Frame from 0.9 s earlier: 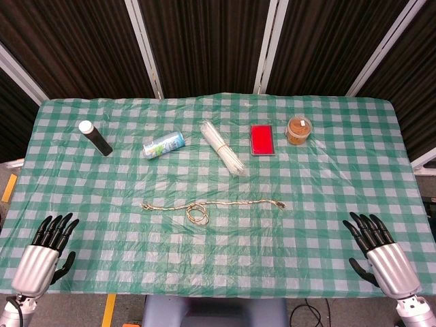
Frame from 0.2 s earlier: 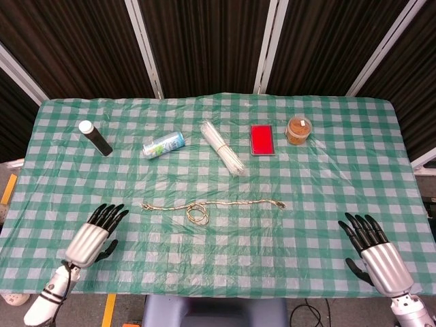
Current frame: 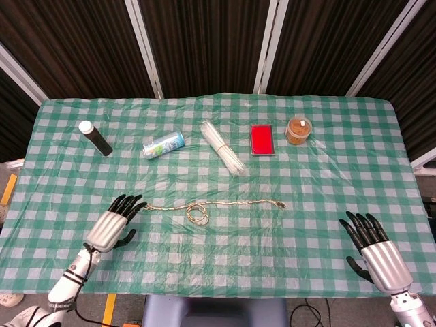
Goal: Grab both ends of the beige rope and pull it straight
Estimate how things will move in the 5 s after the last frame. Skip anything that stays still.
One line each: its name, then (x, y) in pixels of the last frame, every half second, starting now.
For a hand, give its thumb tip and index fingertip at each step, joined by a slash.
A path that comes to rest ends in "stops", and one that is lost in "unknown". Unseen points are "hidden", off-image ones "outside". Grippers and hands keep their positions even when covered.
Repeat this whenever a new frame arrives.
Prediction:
beige rope: (210, 208) (210, 208) (210, 208) (210, 208) (210, 208) (209, 208) (208, 208) (208, 208) (210, 208) (220, 205) (230, 210)
left robot hand: (134, 230)/(146, 204) (143, 216)/(150, 204) (152, 212)/(157, 203) (152, 210)/(155, 206) (152, 211)/(155, 208) (151, 214)/(154, 211) (149, 213)/(151, 210) (149, 213)/(151, 209) (144, 212)/(146, 209) (126, 213)/(128, 209) (114, 216)/(116, 213)
right robot hand: (347, 257)/(340, 219) (347, 256)/(339, 219) (348, 256)/(340, 219) (349, 256)/(341, 219) (329, 244)/(319, 212) (289, 217)/(281, 202) (270, 206)/(266, 199) (270, 205)/(267, 199) (281, 202)/(278, 197) (319, 196)/(318, 192) (346, 203)/(345, 199)

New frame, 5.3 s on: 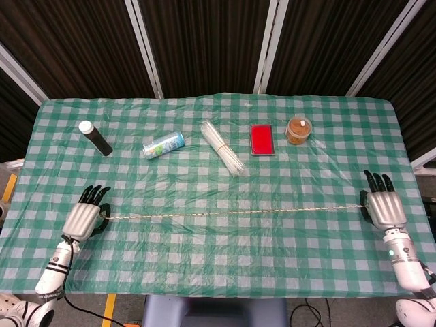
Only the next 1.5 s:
left robot hand: (108, 218)/(109, 215) (113, 221)/(115, 213) (109, 225)/(116, 199) (92, 232)/(95, 199)
right robot hand: (362, 208)/(361, 204) (359, 214)/(356, 204) (359, 220)/(353, 189) (364, 225)/(361, 189)

